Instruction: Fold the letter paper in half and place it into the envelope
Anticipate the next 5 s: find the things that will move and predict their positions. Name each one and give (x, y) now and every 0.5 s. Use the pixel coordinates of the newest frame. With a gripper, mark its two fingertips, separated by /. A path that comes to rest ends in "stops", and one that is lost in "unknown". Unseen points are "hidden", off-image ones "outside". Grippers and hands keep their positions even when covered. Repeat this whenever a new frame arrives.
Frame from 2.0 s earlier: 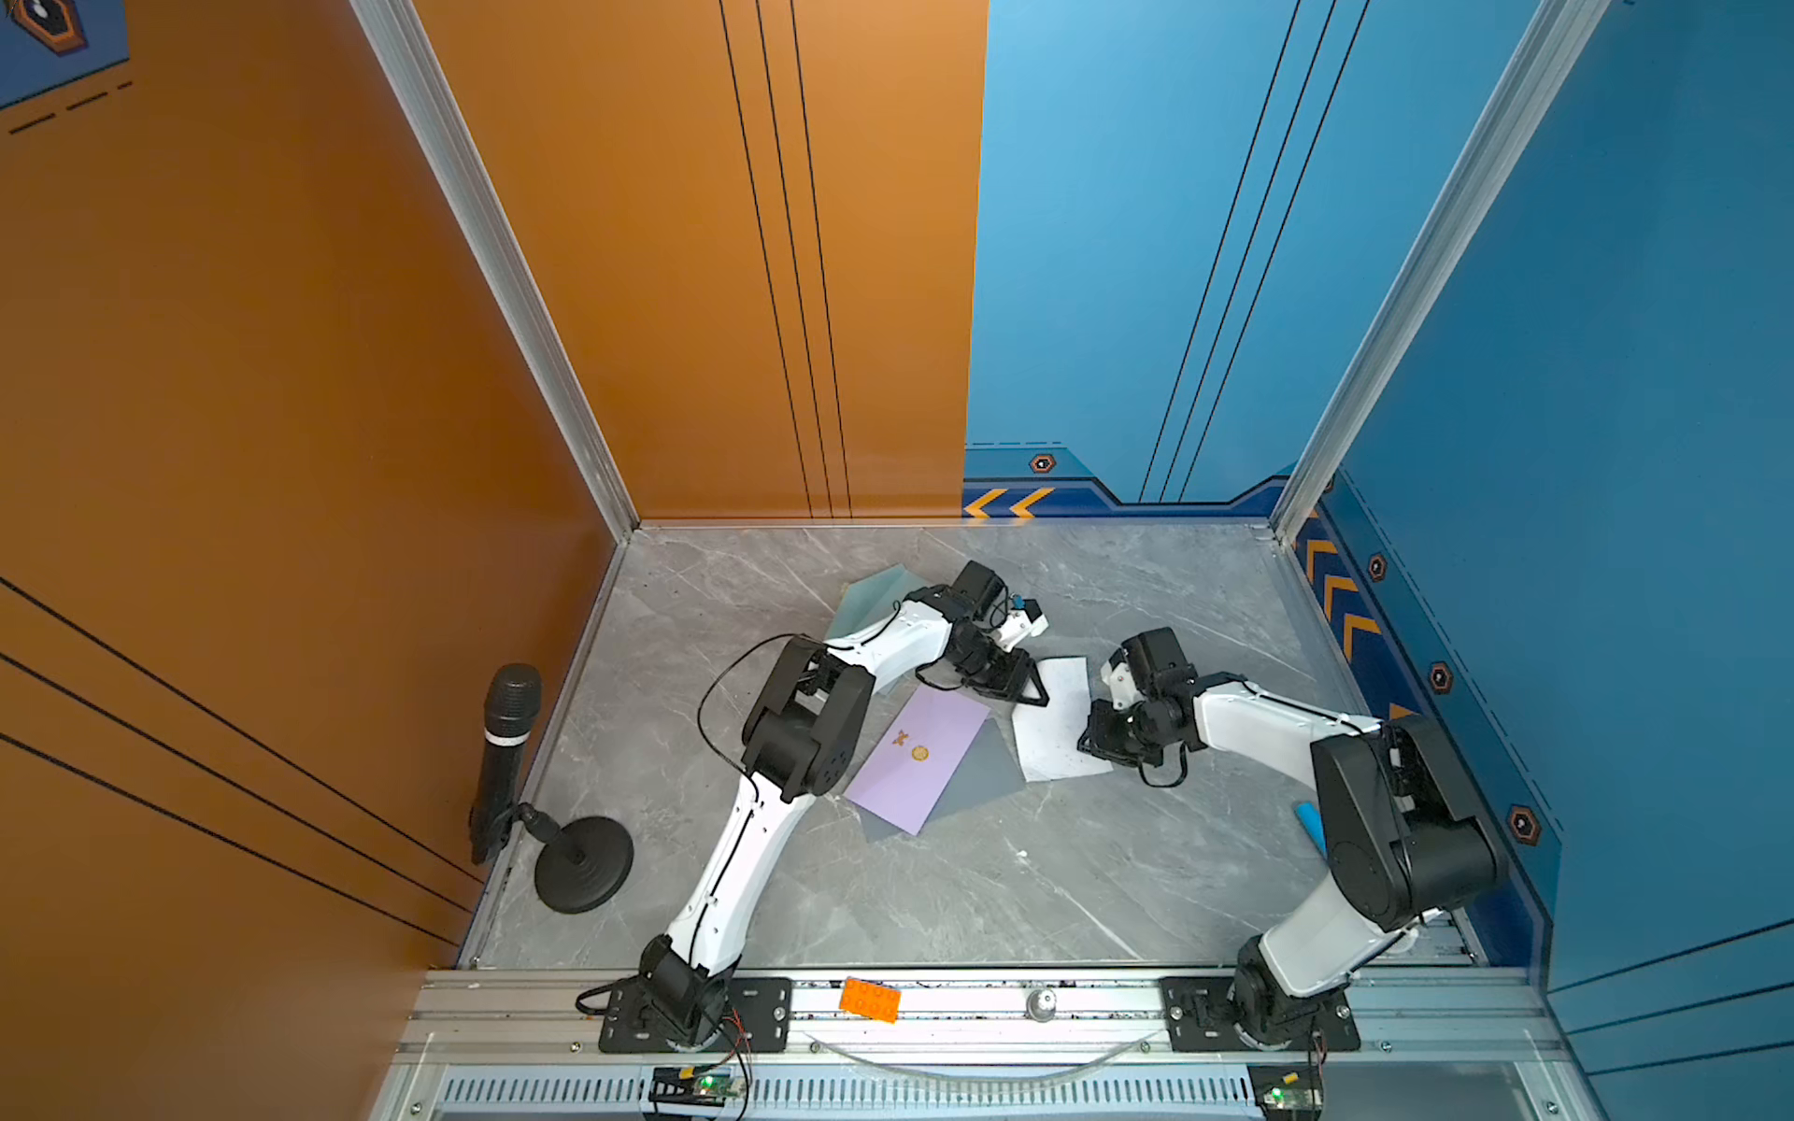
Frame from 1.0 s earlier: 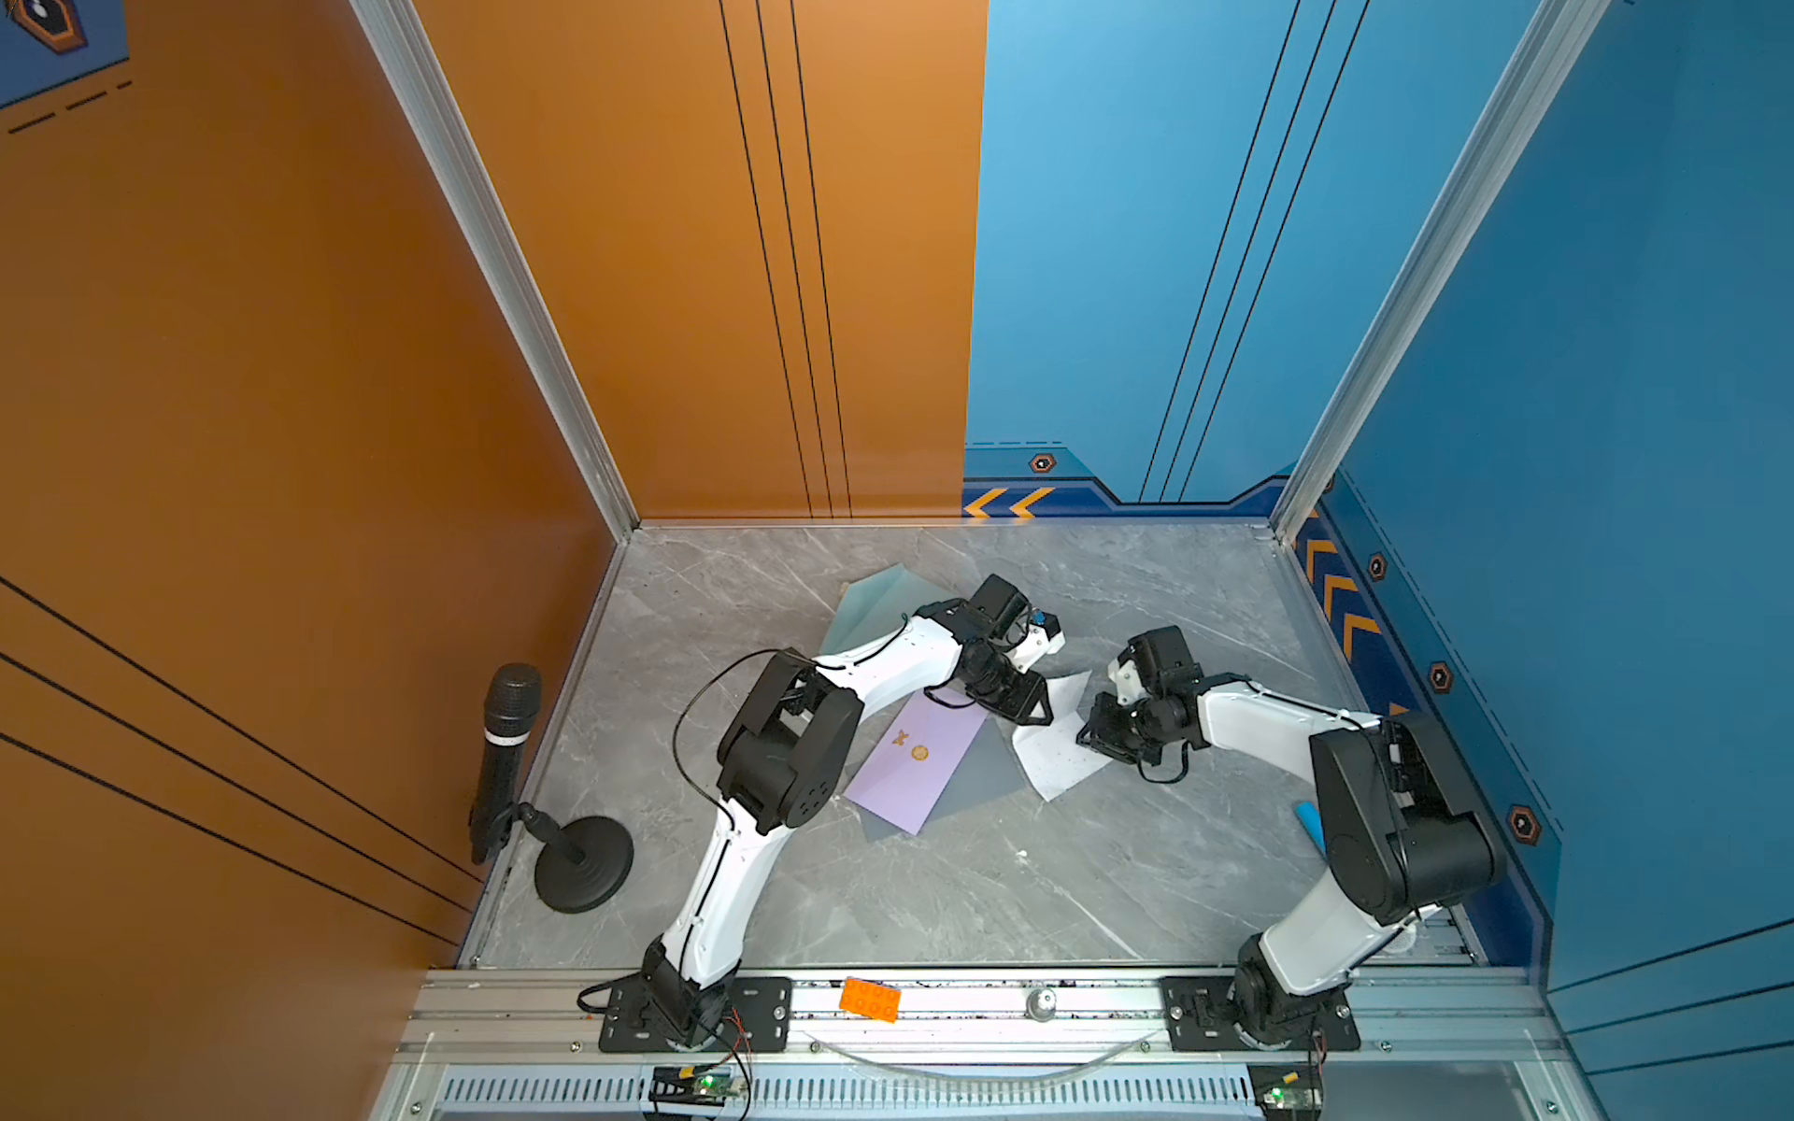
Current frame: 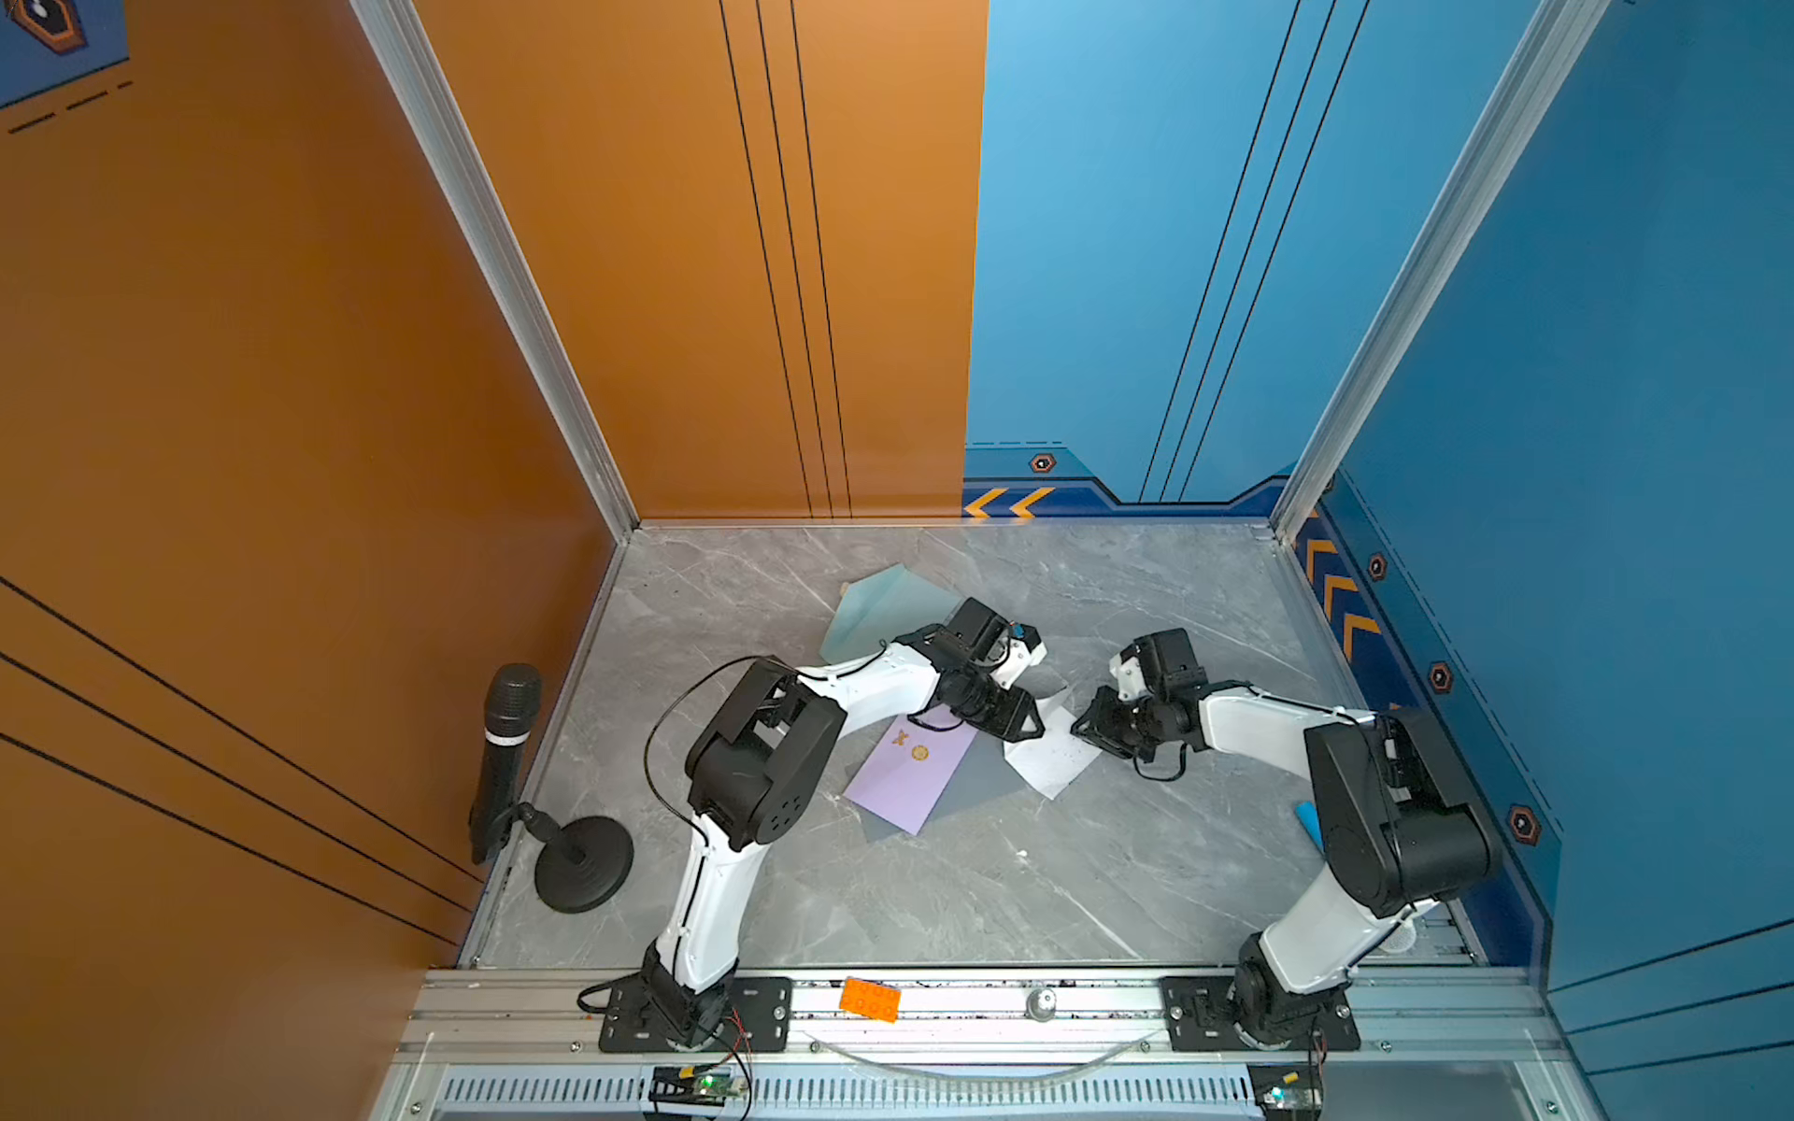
white letter paper: (1054, 743) (1048, 738) (1049, 740) (1052, 739) (1055, 734) (1066, 738) (1078, 750) (1094, 751) stops
robot's left gripper: (1023, 725)/(1042, 732) (1026, 715)/(1048, 724) (1019, 724)/(1030, 729) (1017, 722)/(1020, 724) (1016, 720)/(1017, 720) (1038, 713)/(1038, 713) (1053, 726)/(1053, 726) (1065, 757)/(1065, 757) stops
robot's right gripper: (1074, 732)/(1083, 738) (1073, 731)/(1084, 738) (1073, 732)/(1084, 738) (1073, 732)/(1084, 738) (1074, 730)/(1084, 737) (1101, 727)/(1112, 740) (1145, 708)/(1157, 723) (1150, 706)/(1161, 719) (1117, 686)/(1125, 694) (1060, 729)/(1067, 734) (1076, 729)/(1085, 735)

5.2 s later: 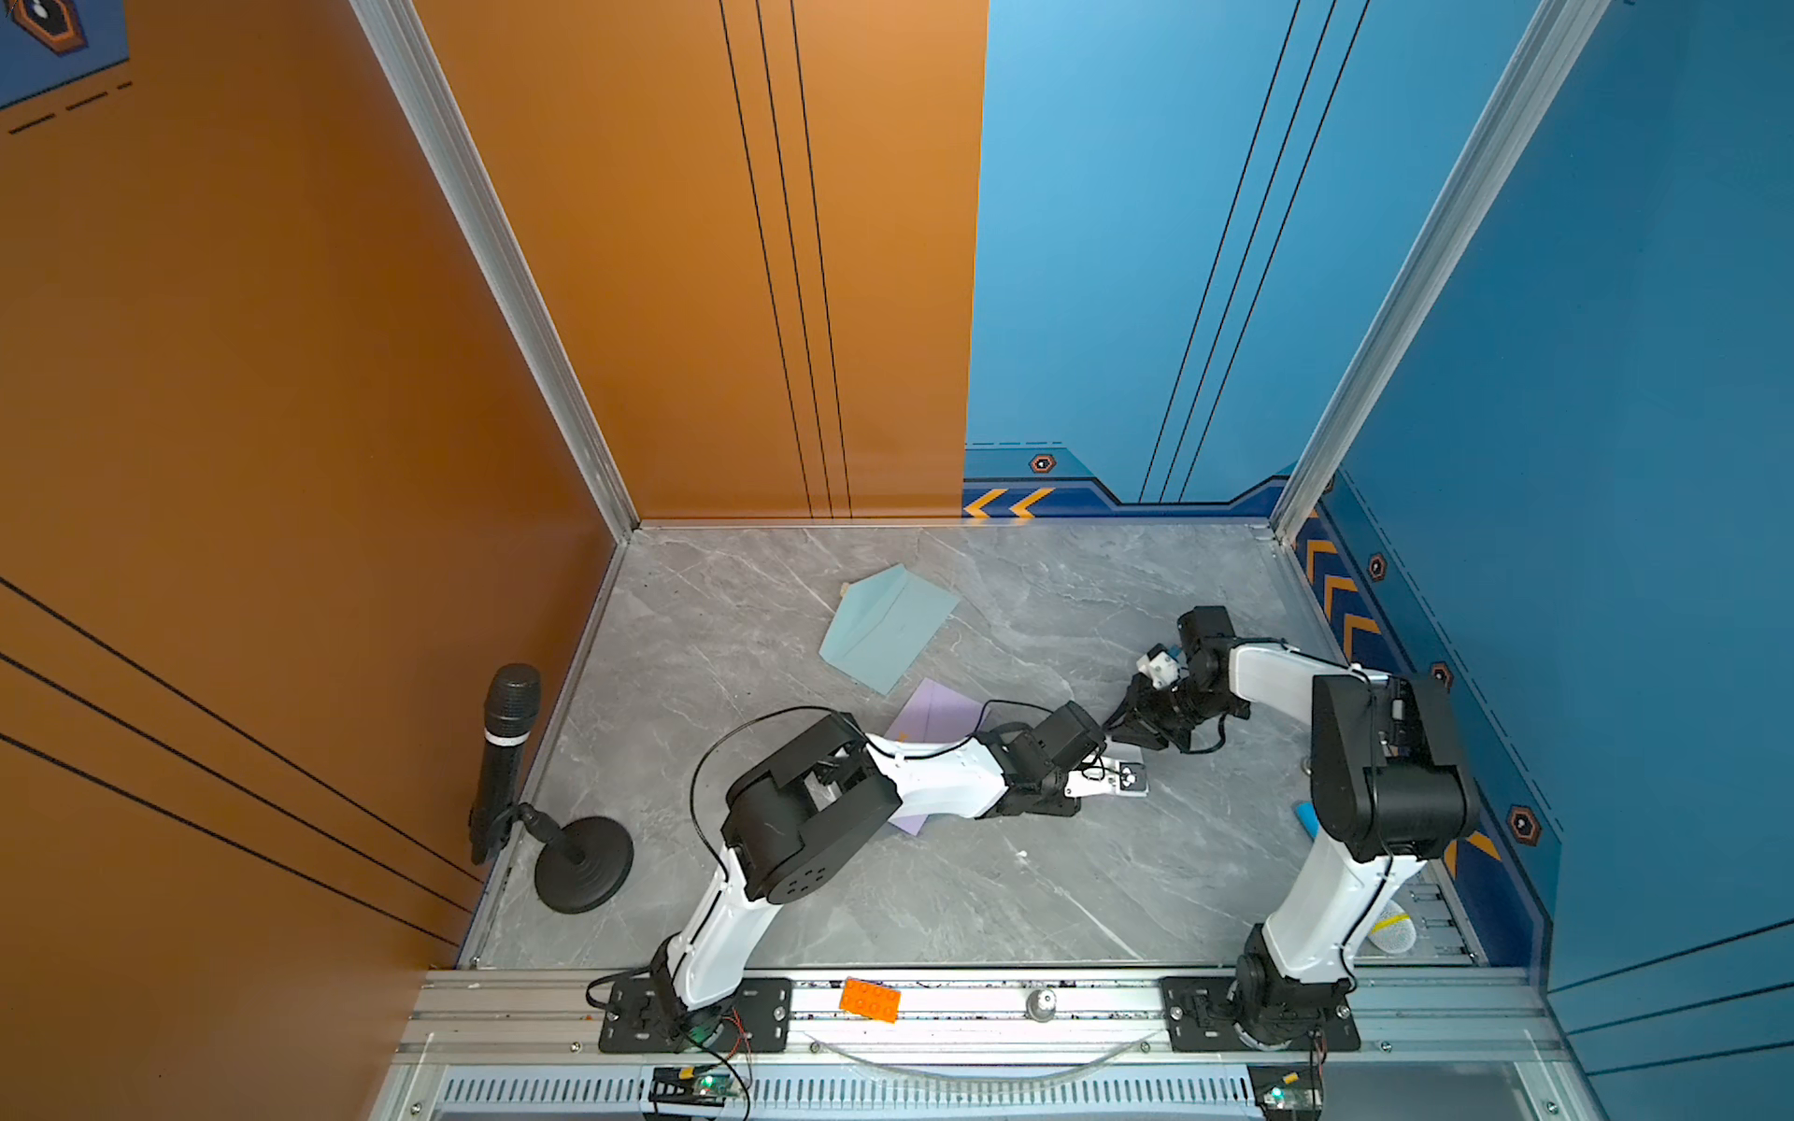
white letter paper: (1104, 759) (1096, 757) (1093, 751) (1090, 748) (1090, 748) (1090, 748) (1089, 747) (1088, 745) (1085, 742) (1084, 734) (1068, 726)
robot's left gripper: (1071, 768)/(1071, 768) (1064, 766)/(1064, 767) (1062, 767)/(1062, 767) (1061, 768)/(1061, 768) (1061, 768)/(1061, 769) (1061, 768)/(1061, 769) (1061, 768)/(1062, 769) (1061, 768)/(1061, 769) (1057, 766)/(1058, 772) (1022, 746)/(1029, 762) (1027, 688)/(1040, 705)
robot's right gripper: (1104, 730)/(1112, 737) (1154, 749)/(1168, 759) (1127, 757)/(1144, 774) (1119, 744)/(1134, 761) (1119, 744)/(1132, 759) (1119, 750)/(1133, 764) (1122, 753)/(1128, 759) (1127, 755)/(1129, 757) (1125, 747)/(1126, 747) (1131, 731)/(1131, 731) (1111, 716)/(1112, 716)

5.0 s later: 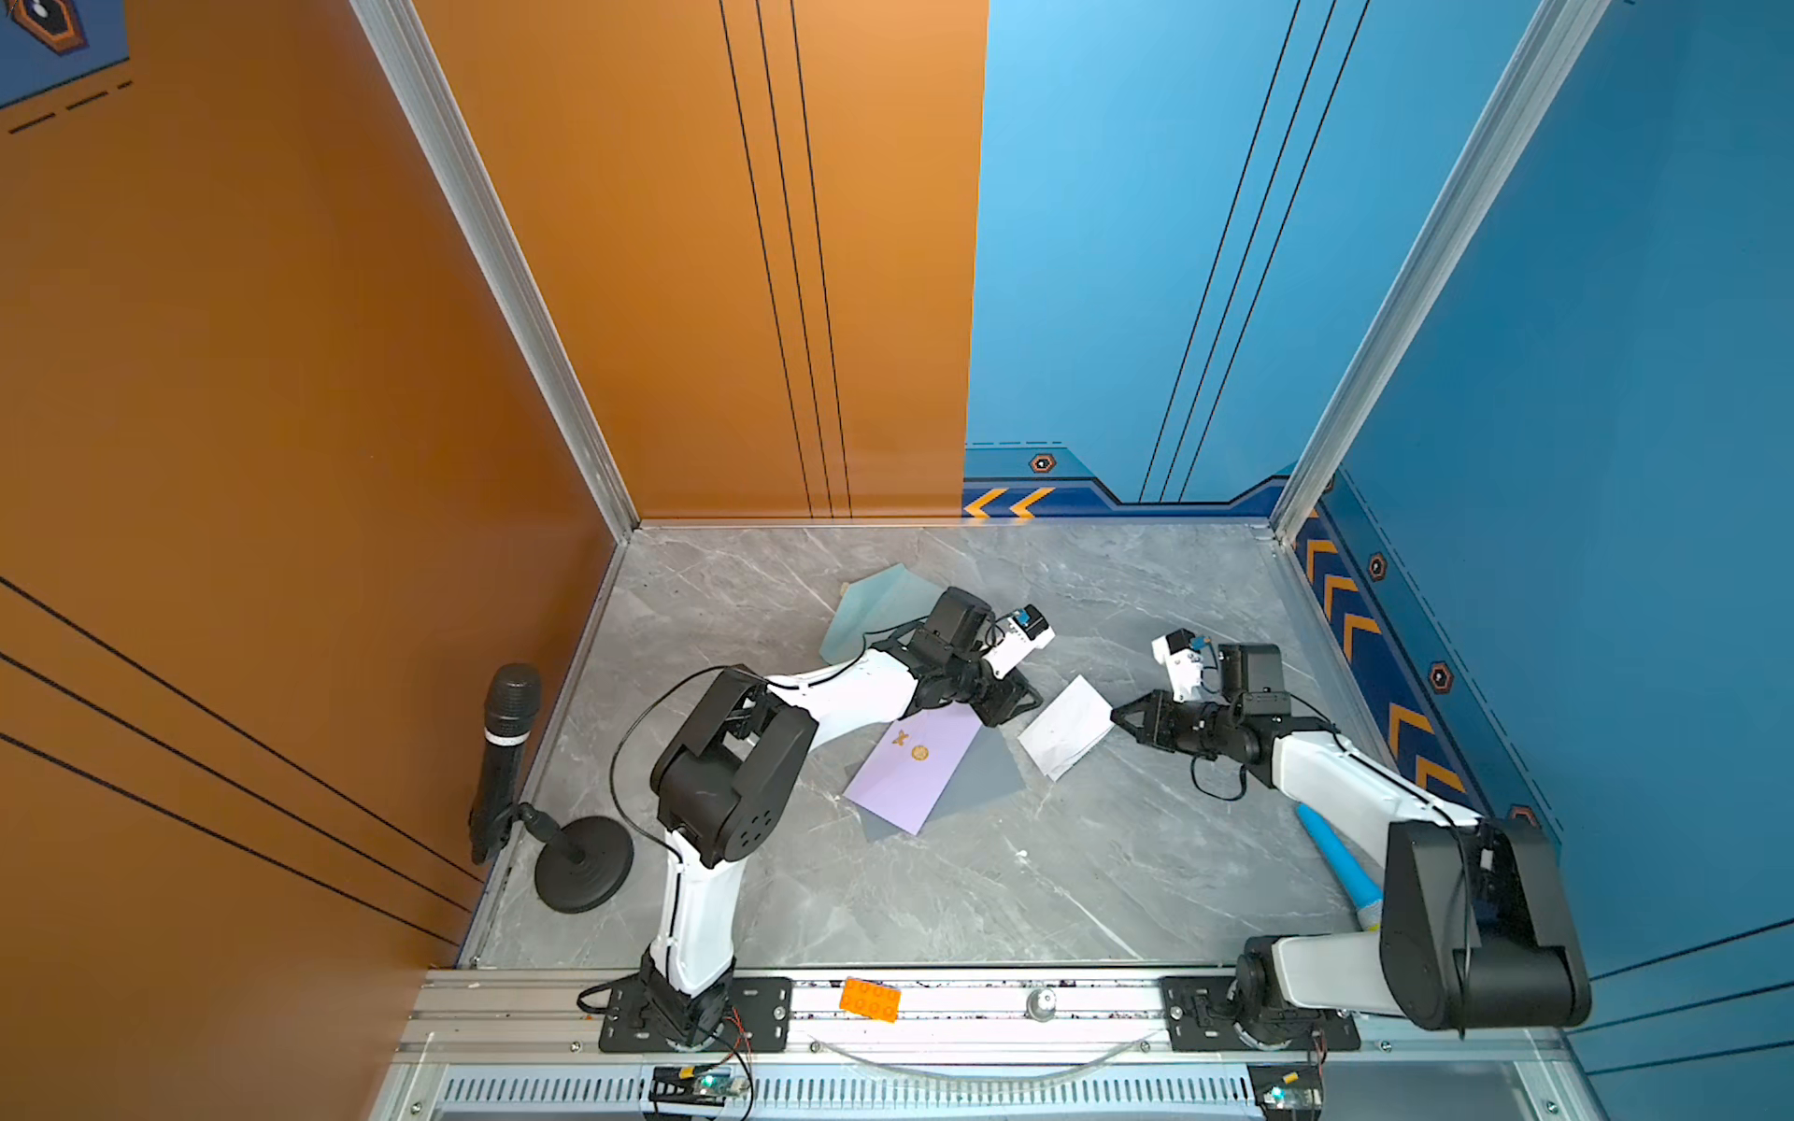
white letter paper: (1068, 726) (1065, 724) (1063, 727) (1060, 731) (1061, 734) (1064, 734) (1066, 694) (1068, 639) stops
robot's left gripper: (1026, 685)/(1040, 701) (1025, 699)/(1041, 717) (1038, 692)/(1052, 709) (1047, 705)/(1056, 721) (1044, 725)/(1049, 733) (1050, 736)/(1050, 737) (1047, 676)/(1047, 676) (1049, 653)/(1049, 654) (1045, 649)/(1045, 650) (1036, 641)/(1038, 645) (942, 626)/(955, 630)
robot's right gripper: (1114, 716)/(1114, 716) (1108, 707)/(1108, 707) (1097, 714)/(1098, 714) (1099, 715)/(1099, 715) (1101, 715)/(1102, 715) (1104, 714)/(1108, 714) (1110, 679)/(1137, 679) (1090, 659)/(1108, 657) (1064, 647)/(1072, 643) stops

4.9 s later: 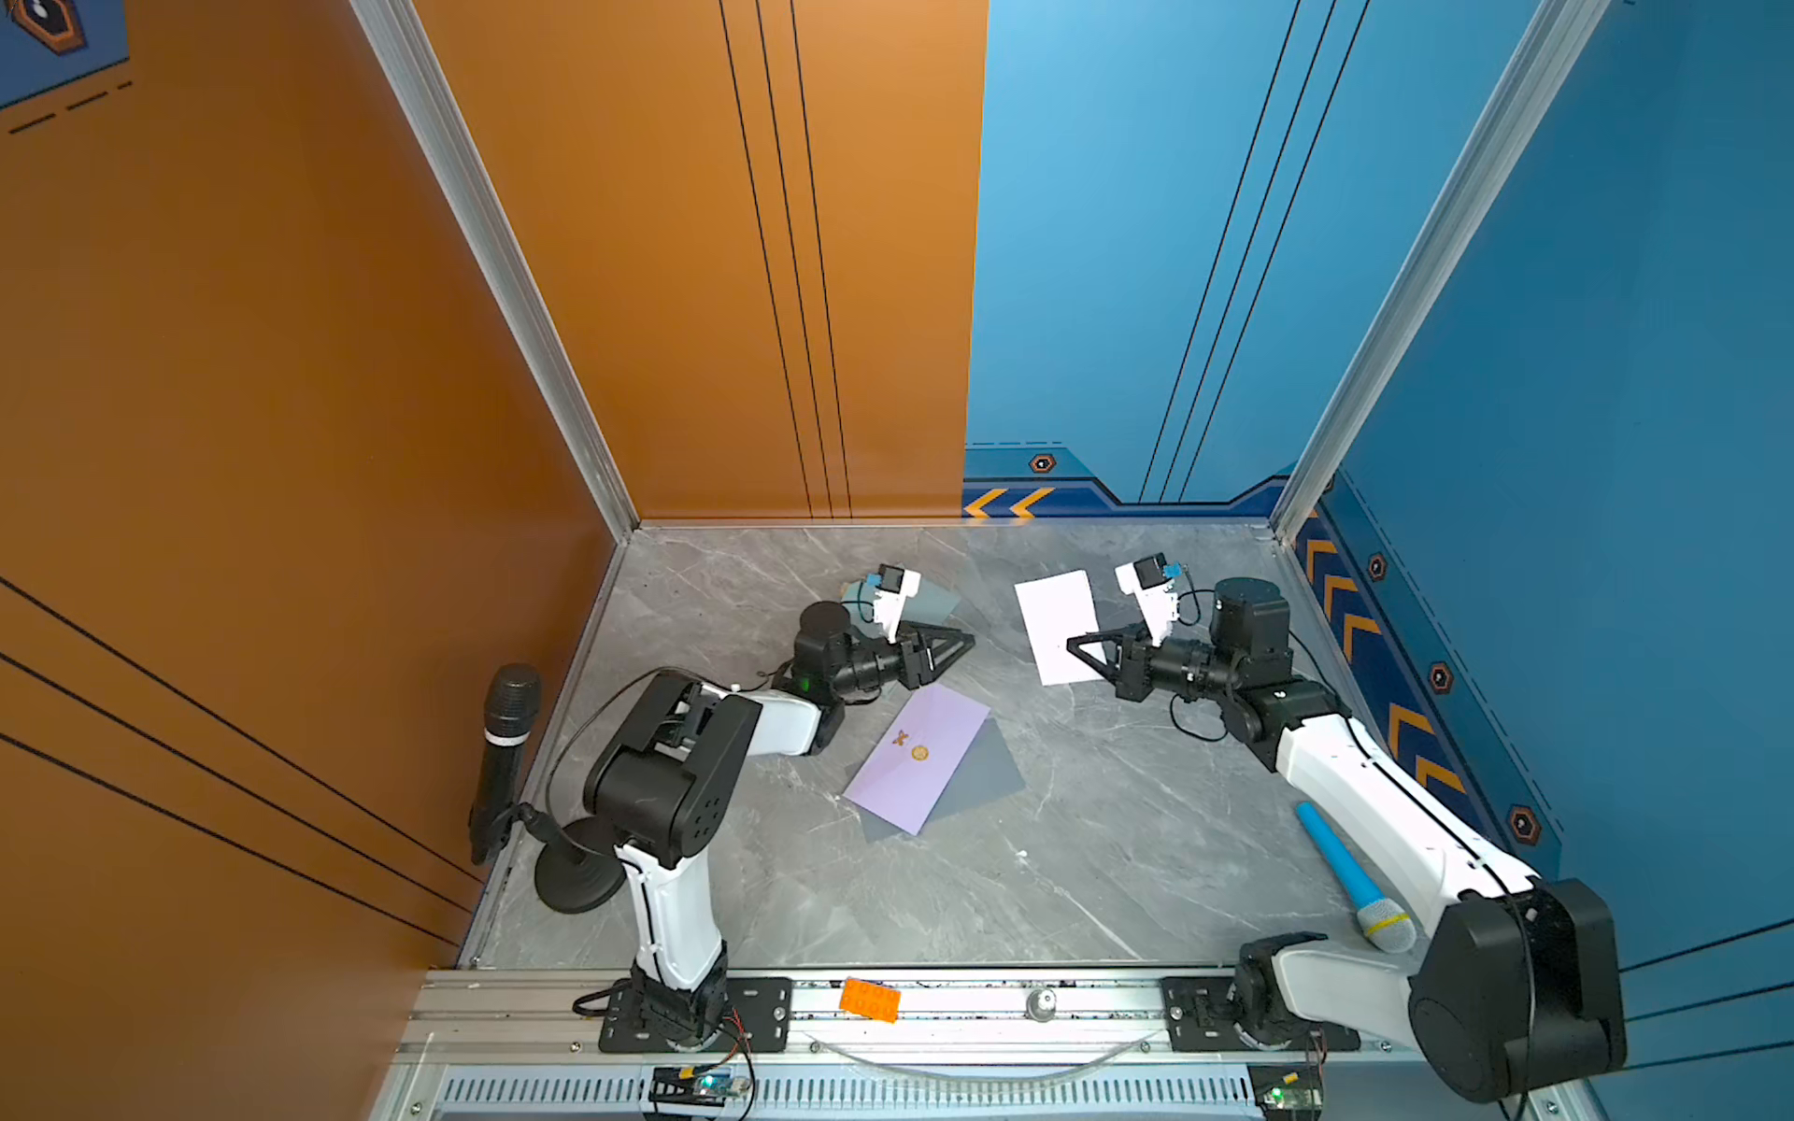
white letter paper: (1060, 628) (1057, 644) (1052, 650) (1051, 650) (1051, 653) (1051, 653) (1051, 652) (1051, 650) (1050, 641) (1040, 609) (1010, 630)
teal envelope: (889, 625) (889, 625) (889, 625) (889, 625) (889, 625) (889, 625) (889, 624) (889, 621) (888, 608) (893, 582) (929, 633)
robot's left gripper: (962, 634)/(973, 640) (864, 595)/(888, 599) (819, 627)/(842, 628) (831, 615)/(855, 617) (827, 618)/(852, 619) (833, 611)/(858, 612) (840, 617)/(858, 617) (852, 614)/(856, 614) (856, 618)/(856, 618) (877, 565)/(877, 566) (910, 618)/(910, 618)

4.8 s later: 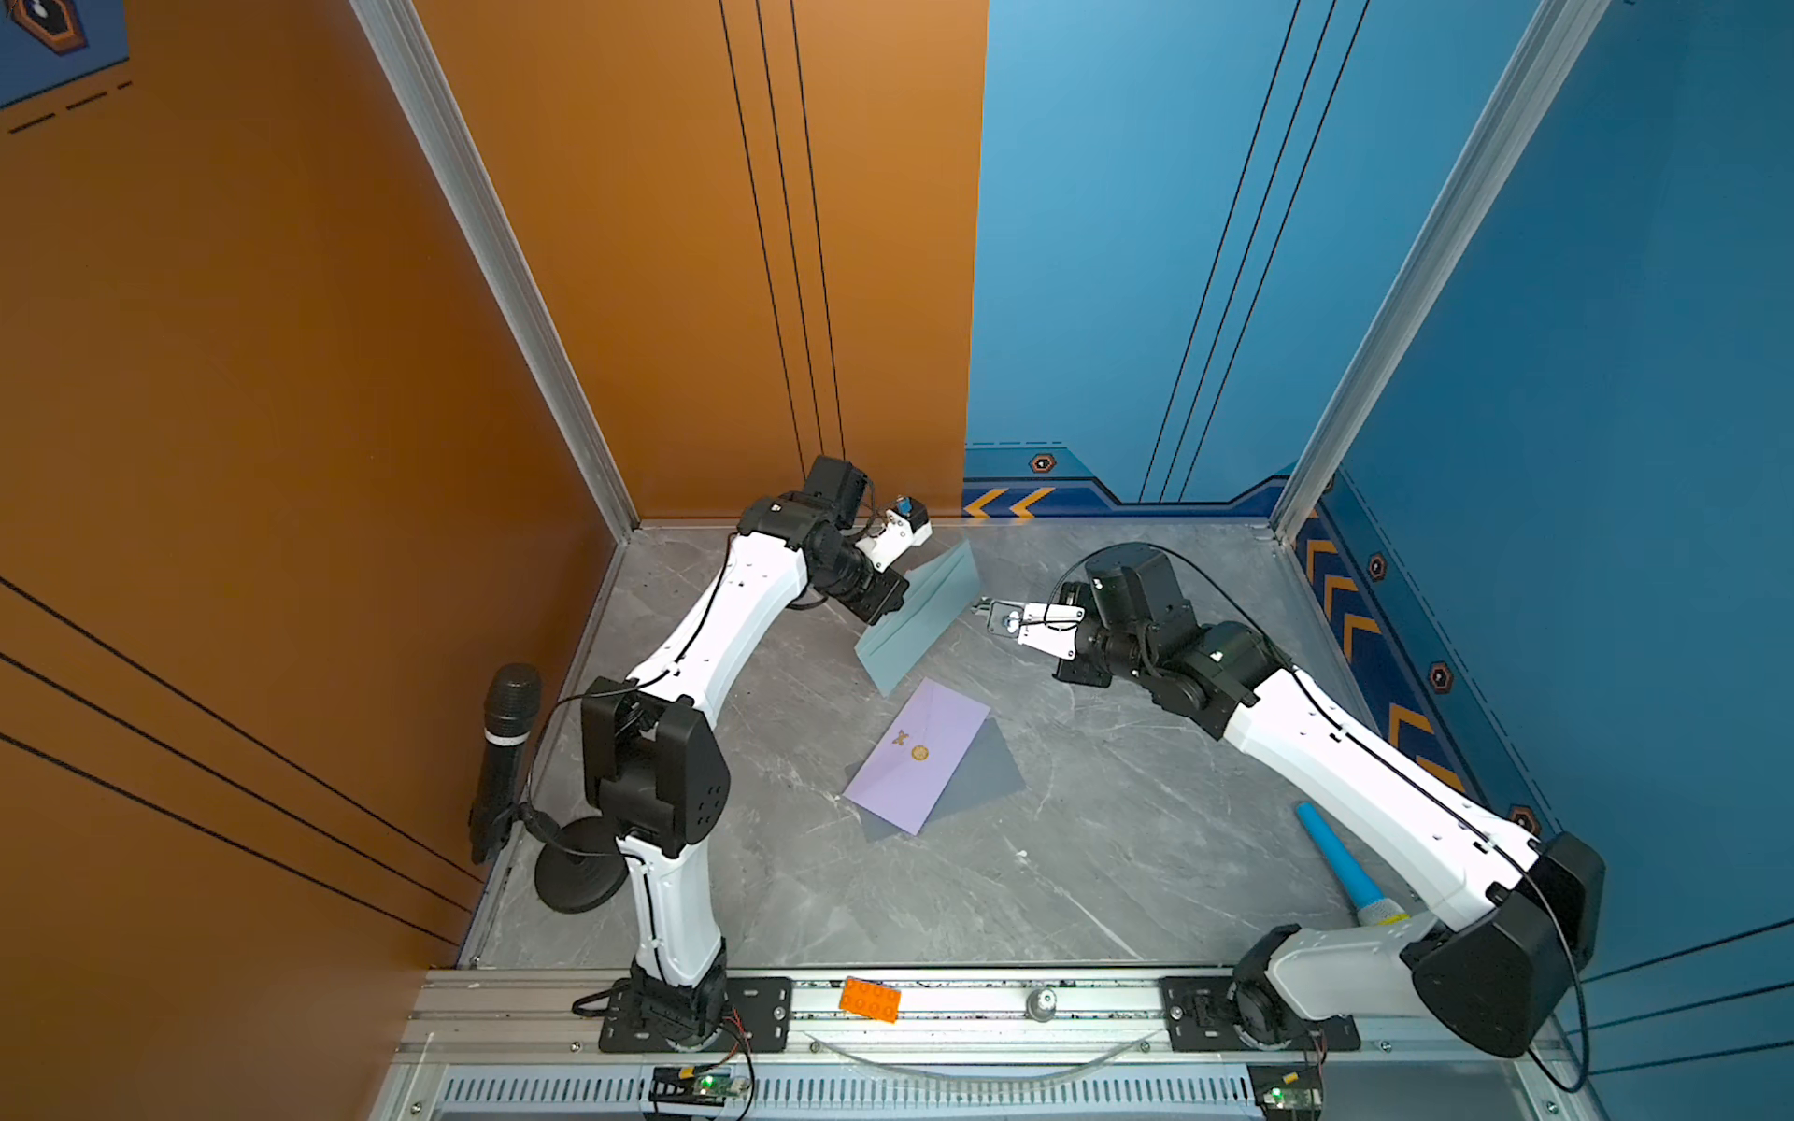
white letter paper: (1020, 619) (991, 653) (972, 687) (968, 696) (964, 703) hidden hidden hidden hidden hidden hidden
teal envelope: (917, 617) (950, 664) (953, 695) (950, 701) (948, 706) (949, 704) (950, 707) (950, 714) (948, 717) stops
robot's left gripper: (898, 603)/(898, 604) (933, 647)/(933, 648) (943, 672)/(943, 673) (947, 682)/(947, 682) (946, 695)/(946, 696) (949, 699)/(949, 699) (951, 708)/(951, 708) (958, 721)/(958, 721) stops
robot's right gripper: (1043, 619)/(1043, 618) (1035, 630)/(1035, 629) (1005, 663)/(1005, 663) (988, 676)/(988, 676) (991, 670)/(991, 669) (972, 689)/(972, 689) (969, 692)/(969, 691) (979, 692)/(979, 692) (973, 687)/(973, 687) (962, 699)/(962, 698) (954, 708)/(955, 705)

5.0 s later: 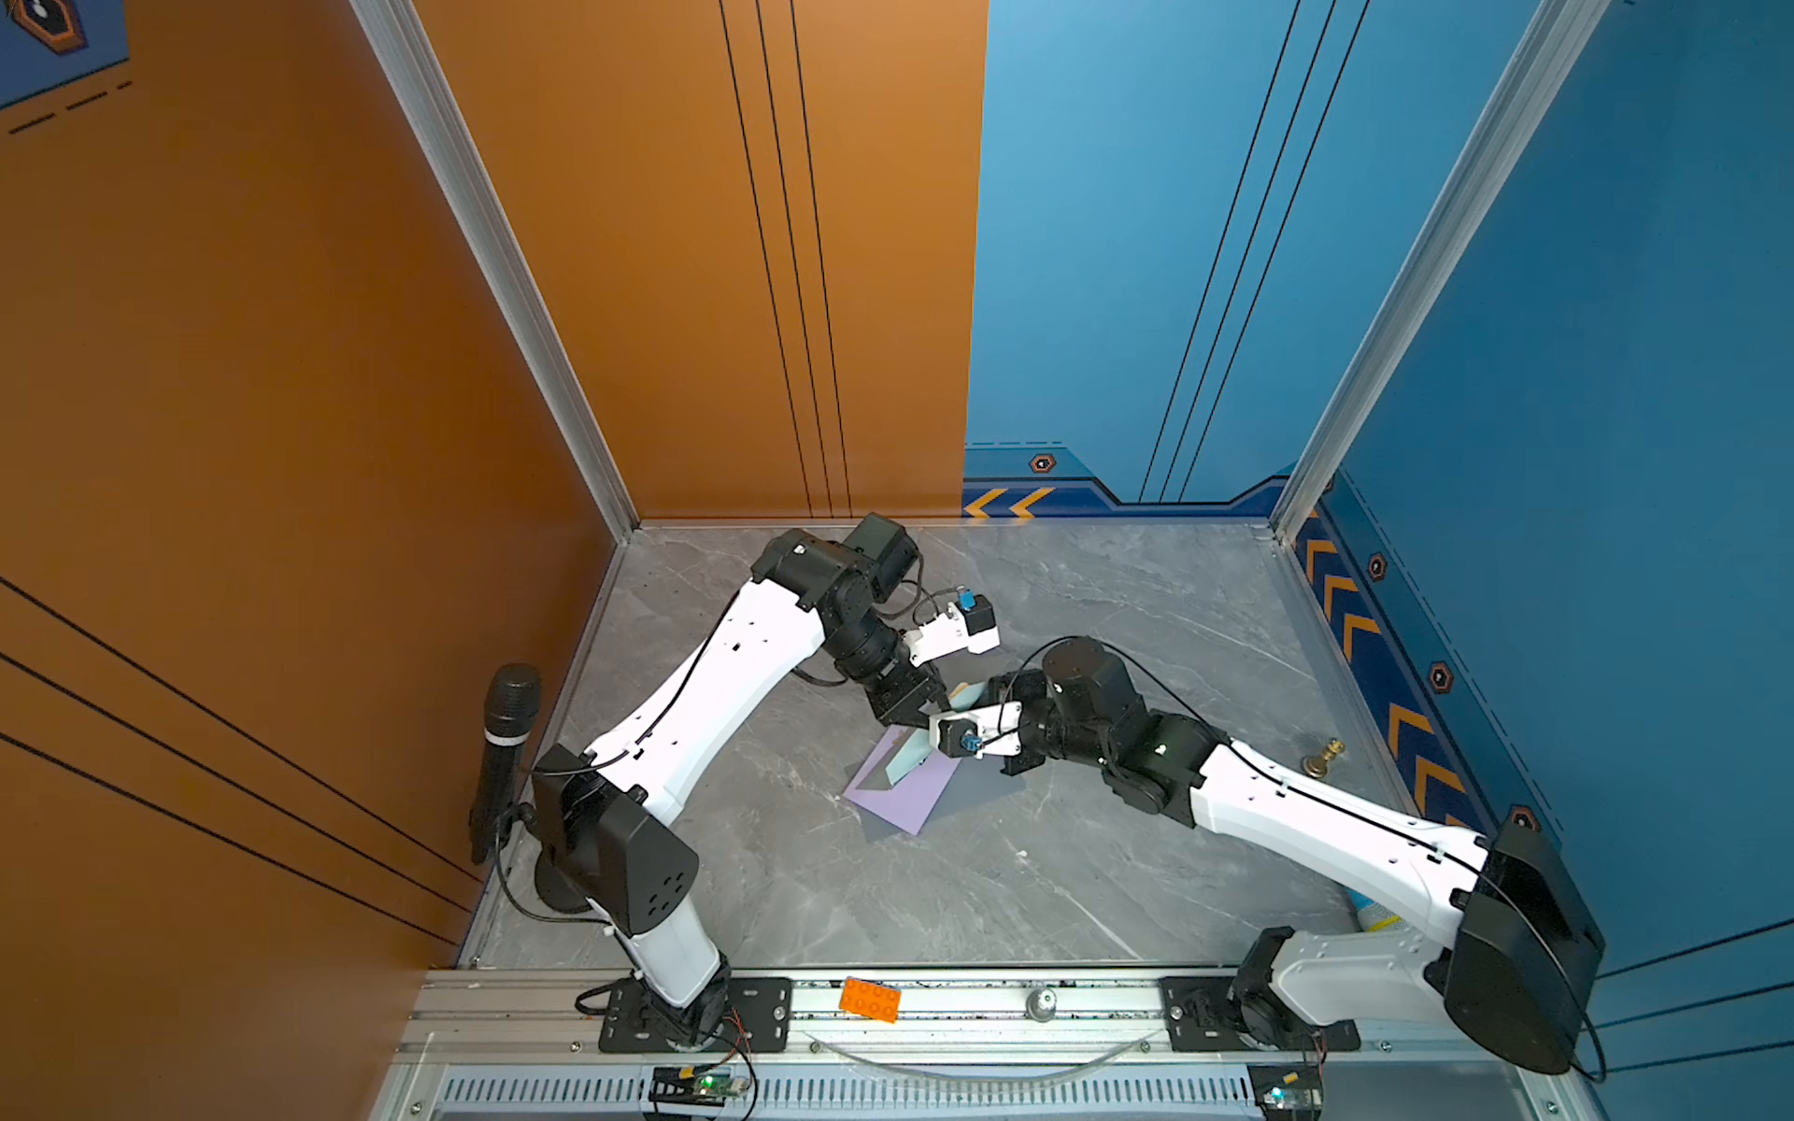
robot's left gripper: (951, 729)/(951, 730) (947, 731)/(947, 731) (946, 731)/(946, 732) (944, 714)/(944, 714) (925, 705)/(926, 705) (923, 712)/(923, 712) (937, 719)/(938, 719) (915, 739)/(915, 739) (904, 754)/(905, 754) (867, 732)/(871, 732) (844, 756)/(845, 756)
robot's right gripper: (954, 708)/(955, 705) (957, 719)/(958, 698) (958, 726)/(959, 694) (1003, 733)/(1009, 694) (1122, 692)/(1170, 663) (1049, 703)/(1069, 697) (985, 716)/(985, 715) (961, 731)/(962, 731) (952, 750)/(952, 750) stops

